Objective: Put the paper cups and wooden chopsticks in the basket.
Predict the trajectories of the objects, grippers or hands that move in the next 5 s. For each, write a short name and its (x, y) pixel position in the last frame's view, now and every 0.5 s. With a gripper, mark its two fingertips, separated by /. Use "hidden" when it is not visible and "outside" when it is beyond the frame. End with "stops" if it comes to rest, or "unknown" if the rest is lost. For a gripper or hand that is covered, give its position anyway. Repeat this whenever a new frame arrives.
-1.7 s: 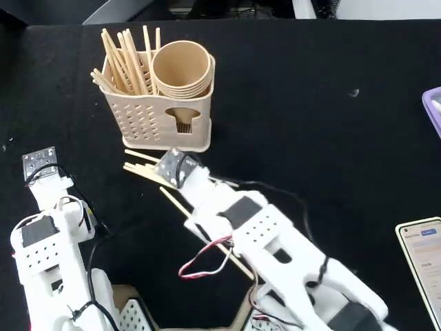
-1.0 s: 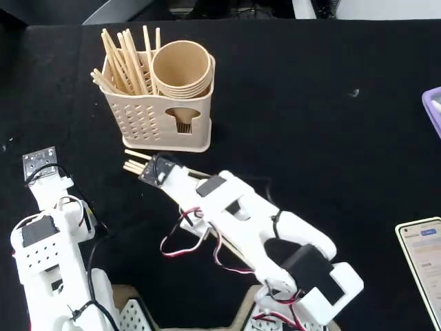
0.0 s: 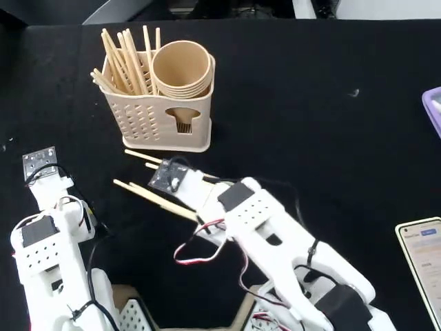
wooden chopstick: (222, 228) (225, 232) (229, 236) (224, 234) (221, 230) (225, 237) stops
wooden chopstick: (185, 210) hidden hidden (175, 209) (175, 192) (184, 203) (191, 214) hidden hidden hidden (186, 217)
right gripper: (200, 223)/(206, 212) (190, 222)/(196, 213) (180, 222)/(186, 213) (183, 218)/(192, 205) (192, 210)/(198, 202) (196, 216)/(202, 206) (190, 219)/(200, 202) (184, 220)/(196, 198) (178, 221)/(192, 194) (176, 219)/(190, 194) (175, 217)/(185, 200)

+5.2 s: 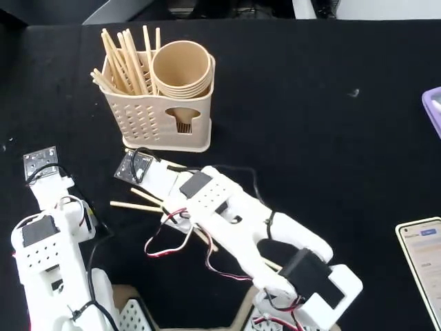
wooden chopstick: (226, 239) (224, 237) (222, 234) (222, 234) (222, 234) (222, 234) hidden hidden hidden hidden (226, 252)
wooden chopstick: (170, 211) (170, 211) (170, 212) (170, 212) (170, 205) (172, 205) (172, 206) (171, 206) (169, 204) (167, 201) (156, 182)
wooden chopstick: (186, 217) (189, 218) (192, 219) (192, 219) (192, 219) (193, 220) (192, 220) (192, 219) (191, 217) (190, 215) (161, 186)
right gripper: (175, 216)/(183, 203) (173, 217)/(184, 199) (171, 219)/(184, 196) (170, 219)/(183, 196) (167, 208)/(173, 199) (167, 208)/(173, 199) (166, 208)/(171, 200) (164, 207)/(169, 200) (163, 205)/(168, 198) (163, 203)/(167, 196) (173, 196)/(178, 190)

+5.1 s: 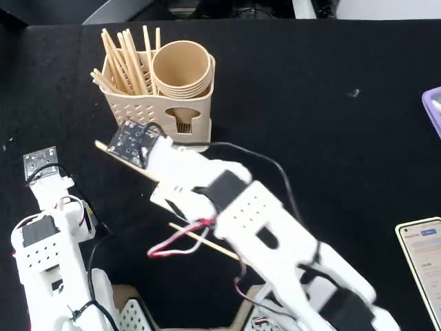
wooden chopstick: (154, 179) (136, 139) (103, 54) (115, 39) (113, 54) (122, 90) stops
wooden chopstick: (156, 180) (138, 139) (105, 55) (117, 41) (115, 55) (124, 81) stops
left gripper: (71, 207)/(76, 205) (71, 207)/(76, 205) (72, 208)/(78, 207) (72, 208)/(78, 206) (72, 208)/(78, 206) (74, 207)/(80, 206) (90, 206)/(97, 207) (129, 200)/(141, 208) (170, 190)/(186, 209) (200, 180)/(216, 209) (209, 173)/(223, 204)
right gripper: (175, 195)/(180, 188) (160, 160)/(165, 154) (88, 46)/(99, 37) (101, 21)/(113, 15) (105, 39)/(121, 28) (141, 63)/(161, 51) (239, 151)/(254, 143) (272, 188)/(285, 185) (301, 213)/(310, 213) (314, 217)/(321, 218) (314, 217)/(321, 218)

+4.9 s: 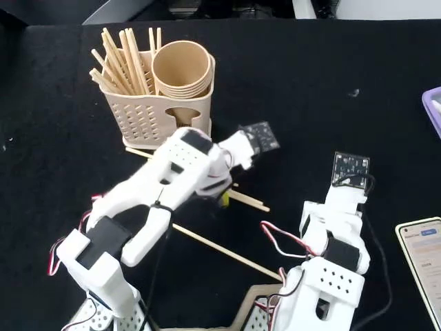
wooden chopstick: (182, 168) (182, 168) (182, 168) (169, 185) (156, 203) (146, 217) hidden hidden hidden (143, 218) (143, 218)
wooden chopstick: (205, 182) (205, 182) (207, 180) (195, 189) (183, 198) (174, 205) hidden hidden (172, 202) stops
wooden chopstick: (226, 252) (226, 252) (226, 252) (226, 252) (226, 252) (226, 252) (226, 252) (226, 252) (230, 228) (213, 201) (196, 191)
wooden chopstick: (212, 188) (212, 188) (214, 186) (201, 194) (188, 201) (178, 208) hidden hidden hidden (178, 207) (178, 207)
left gripper: (207, 174)/(223, 205) (214, 168)/(224, 201) (218, 166)/(227, 197) (206, 175)/(217, 201) (195, 184)/(207, 206) (185, 194)/(198, 212) (182, 208)/(192, 228) (180, 219)/(187, 241) (181, 219)/(186, 234) (162, 211)/(167, 219) (143, 200)/(154, 216)

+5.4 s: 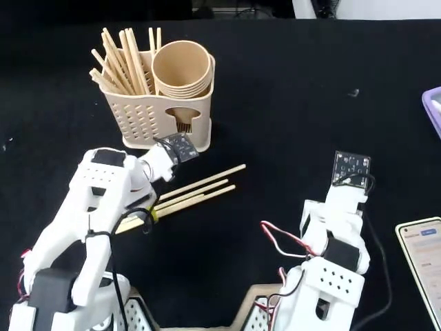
wooden chopstick: (172, 202) (170, 198) (167, 191) (166, 191) (164, 191) (164, 190) (164, 188) (157, 159) (114, 88) (110, 59) (118, 43)
wooden chopstick: (191, 187) (191, 183) (191, 177) (189, 179) (187, 181) (183, 183) (174, 185) (164, 156) (117, 79) (110, 49) (115, 33)
wooden chopstick: (178, 207) (176, 201) (173, 191) (177, 189) (182, 186) (185, 185) stops
left gripper: (135, 194)/(154, 220) (144, 198)/(158, 218) (149, 192)/(155, 201) (149, 193)/(156, 202) (150, 195)/(156, 203) (150, 195)/(156, 203) (150, 193)/(155, 201) (132, 173)/(137, 179) (106, 102)/(115, 105) (107, 66)/(116, 66) (114, 41)/(123, 39)

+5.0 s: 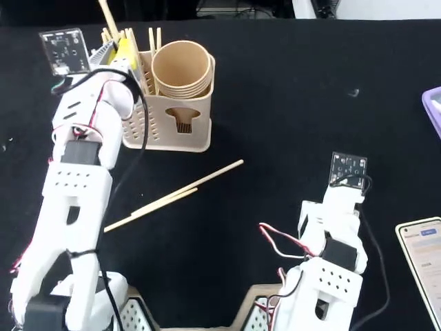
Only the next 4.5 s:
wooden chopstick: (141, 214) (141, 214) (141, 214) (141, 214) (140, 214) (139, 213) (138, 212) (135, 197) (118, 115) (94, 65)
wooden chopstick: (118, 43) (110, 54) (123, 89) stops
wooden chopstick: (115, 33) (107, 46) (123, 84) stops
wooden chopstick: (187, 188) (187, 188) (187, 188) (187, 188) (186, 186) (185, 183) (185, 180) (184, 161) (132, 83) (59, 41)
left gripper: (114, 41)/(123, 39) (104, 48)/(121, 45) (104, 70)/(135, 67) (137, 149)/(161, 161) (155, 190)/(169, 206) (155, 192)/(165, 203) (156, 194)/(162, 201) (151, 179)/(157, 185) (116, 110)/(125, 112) (79, 59)/(95, 53)

